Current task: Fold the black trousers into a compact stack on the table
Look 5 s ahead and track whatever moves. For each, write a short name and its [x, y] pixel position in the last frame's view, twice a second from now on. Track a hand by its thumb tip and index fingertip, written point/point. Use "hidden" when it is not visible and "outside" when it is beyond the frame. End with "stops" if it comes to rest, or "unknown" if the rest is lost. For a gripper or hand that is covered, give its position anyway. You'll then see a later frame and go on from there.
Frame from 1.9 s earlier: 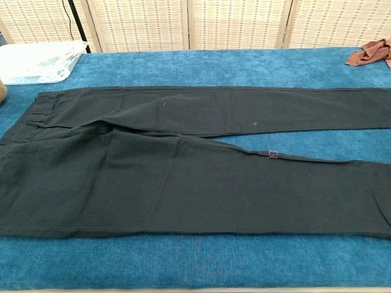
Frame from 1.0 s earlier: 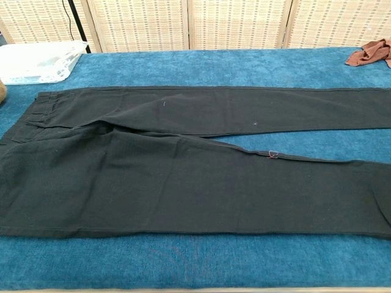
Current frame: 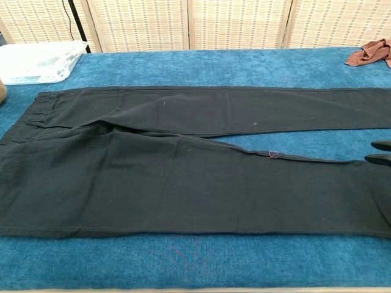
right robot hand: [390, 211]/[365, 158] [390, 217]/[358, 161] [390, 220]/[356, 170] [390, 220]/[360, 177] [390, 213]/[364, 190] [387, 207]/[375, 200] [387, 204]/[379, 200] [389, 203]/[381, 198] [389, 204]/[380, 199] [389, 203]/[381, 198] [390, 200]/[383, 196]

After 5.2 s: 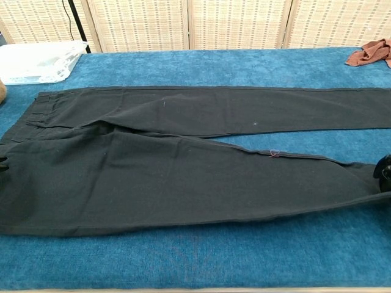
black trousers: [181, 158] [181, 158] [182, 158] [182, 159] [182, 156] [179, 143] [182, 129] [180, 121] [178, 115] [175, 108] [170, 103]
left robot hand: [0, 214]/[9, 168] outside [0, 208]/[5, 161] outside outside outside [0, 93]/[6, 84] [17, 74]/[22, 64] [27, 68]/[30, 57] [25, 60]/[27, 50] [23, 53]/[24, 42]
right robot hand: [390, 198]/[384, 195] [390, 198]/[384, 195] [390, 199]/[383, 195] [390, 199]/[383, 196] [390, 190]/[383, 185] [390, 146]/[384, 138] [373, 102]/[363, 93] [348, 90]/[338, 81] [334, 85]/[325, 76] [333, 78]/[324, 70] [326, 74]/[317, 67]

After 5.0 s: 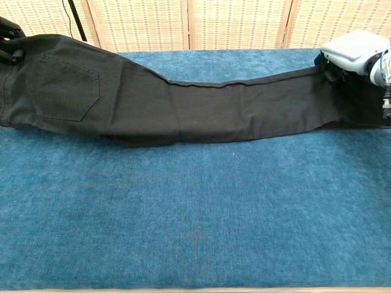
black trousers: [170, 103] [168, 103] [167, 104] [167, 106] [174, 110] [183, 116] stops
left robot hand: [23, 53]/[24, 42] [20, 52]/[22, 41] [21, 53]/[22, 42] [22, 53]/[24, 43] [32, 61]/[34, 48] [43, 82]/[47, 52] [45, 105]/[53, 49] [22, 135]/[37, 68] [9, 151]/[27, 84] [19, 150]/[37, 90] [23, 144]/[36, 90]
right robot hand: [326, 74]/[317, 67] [335, 85]/[320, 73] [344, 86]/[318, 46] [363, 86]/[341, 29] [384, 100]/[364, 35] outside outside outside outside outside outside

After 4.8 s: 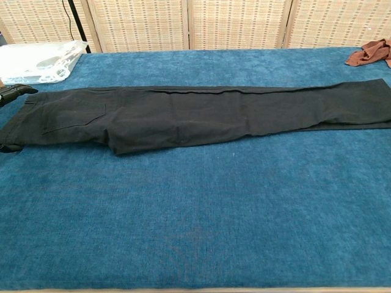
black trousers: [185, 117] [185, 116] [186, 115] [187, 114] [187, 113] [182, 107] [158, 97] [117, 85] [92, 86] [91, 101] [89, 112]
left robot hand: [24, 146]/[38, 91] [21, 139]/[34, 88] [14, 125]/[24, 74] [16, 113]/[23, 90] [14, 101]/[19, 94] [2, 69]/[7, 63] outside outside outside outside outside

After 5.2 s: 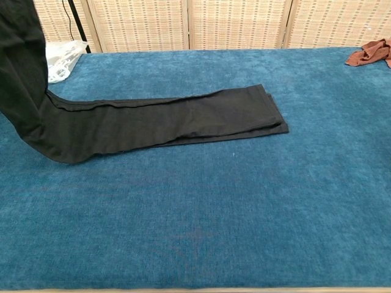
black trousers: [87, 114] [128, 105] [160, 110] [166, 119] stops
left robot hand: outside outside [192, 0]/[199, 0] outside [142, 18]/[178, 9] [94, 95]/[132, 51] [47, 121]/[86, 80] [55, 143]/[94, 110] [70, 147]/[105, 123] [75, 142]/[108, 122] [80, 133]/[106, 122]

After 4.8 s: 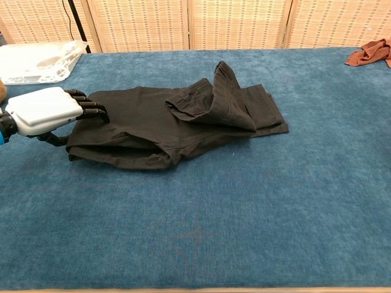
black trousers: [166, 121] [169, 118] [184, 100] [204, 66] [194, 63] [163, 81] [125, 98] [97, 118] [97, 132] [114, 130] [133, 131]
left robot hand: [76, 138]/[109, 123] [86, 125]/[103, 121] [89, 81]/[106, 76] outside outside outside outside outside [5, 74]/[18, 69] [67, 72]/[81, 67] [148, 82]/[162, 77]

